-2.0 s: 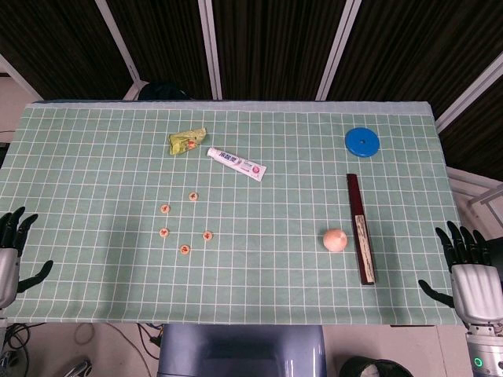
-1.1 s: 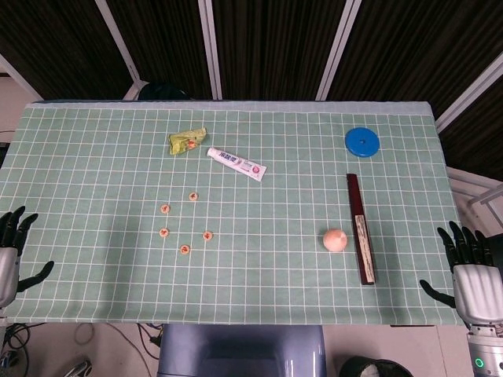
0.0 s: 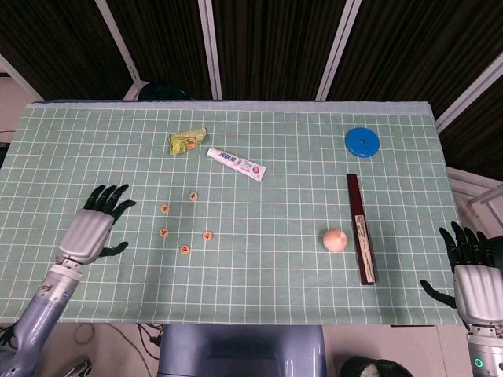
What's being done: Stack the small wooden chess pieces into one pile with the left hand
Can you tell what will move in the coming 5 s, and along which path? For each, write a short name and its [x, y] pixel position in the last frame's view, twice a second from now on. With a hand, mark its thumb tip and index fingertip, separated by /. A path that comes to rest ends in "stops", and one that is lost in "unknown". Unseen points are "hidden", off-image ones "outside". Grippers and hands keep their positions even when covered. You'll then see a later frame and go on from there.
round wooden chess piece: [207, 235] [207, 235] [207, 235] [207, 235] [207, 235] [207, 236] [204, 236] [193, 237] [187, 243] [184, 246] [186, 248]
left robot hand: [127, 243]/[134, 203] [182, 241]/[193, 215] [207, 243]/[216, 222] [207, 243]/[215, 226] [206, 242]/[213, 228] [205, 241]/[212, 229] [201, 241]/[208, 229] [190, 242]/[197, 229] [184, 248]/[192, 236] [181, 251]/[189, 239] [182, 253]/[190, 240]

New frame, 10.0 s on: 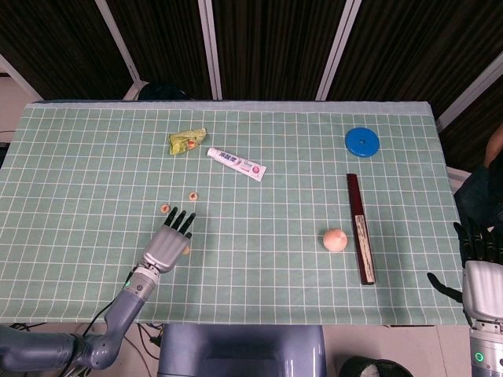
round wooden chess piece: hidden hidden [163, 232] [163, 232] [163, 232] [163, 232] hidden [175, 237] [183, 247] stops
left robot hand: [179, 252]/[189, 240] [169, 245]/[178, 230] [163, 240]/[171, 224] [162, 239]/[169, 224] [161, 238]/[168, 226] [161, 238]/[168, 226] [163, 238]/[171, 226] [171, 243]/[179, 229] [179, 251]/[187, 239] stops

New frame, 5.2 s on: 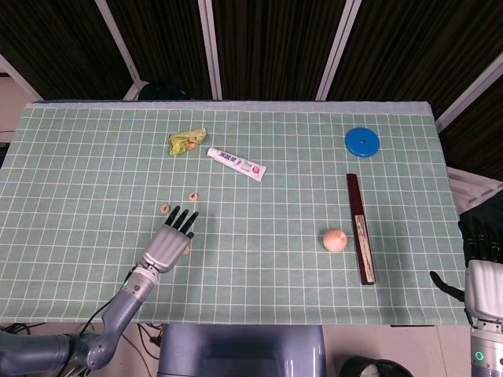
round wooden chess piece: [165, 208] [165, 208] hidden [165, 208] [165, 208] [165, 208] hidden [167, 207] [174, 225] [182, 241] hidden
left robot hand: [180, 252]/[189, 240] [179, 252]/[189, 239] [167, 233]/[175, 214] [160, 218]/[166, 198] [160, 215]/[166, 197] [163, 215]/[169, 201] [165, 215]/[171, 202] [167, 214]/[172, 200] [171, 232]/[178, 218] [178, 246]/[187, 234] [182, 251]/[192, 240]

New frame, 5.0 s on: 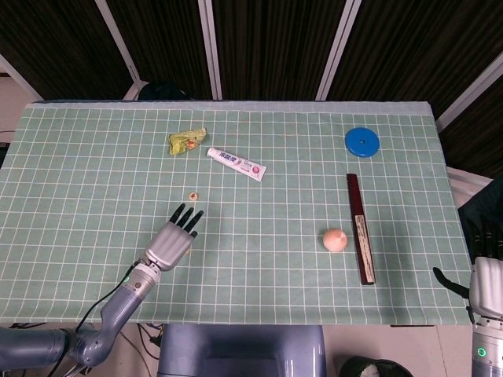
left robot hand: [182, 251]/[192, 240] [182, 251]/[191, 240] [183, 251]/[193, 241] [183, 251]/[195, 240] [180, 229]/[190, 212] [183, 210]/[192, 189] [189, 204]/[198, 185] [196, 203]/[204, 189] [193, 202]/[201, 188] stops

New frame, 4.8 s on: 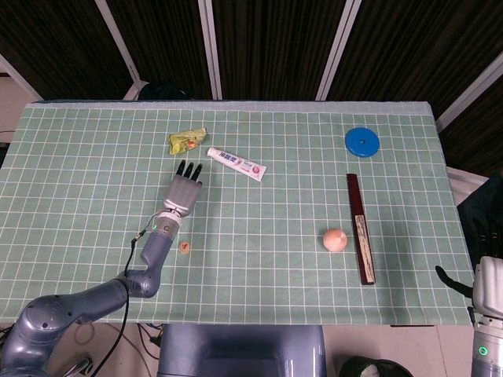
round wooden chess piece: hidden hidden hidden [174, 225] [179, 236] [183, 245] [184, 246] hidden hidden hidden hidden
left robot hand: [191, 201]/[197, 189] [192, 202]/[199, 190] [192, 202]/[201, 189] [178, 221]/[187, 207] [175, 241]/[185, 227] [180, 249]/[190, 236] stops

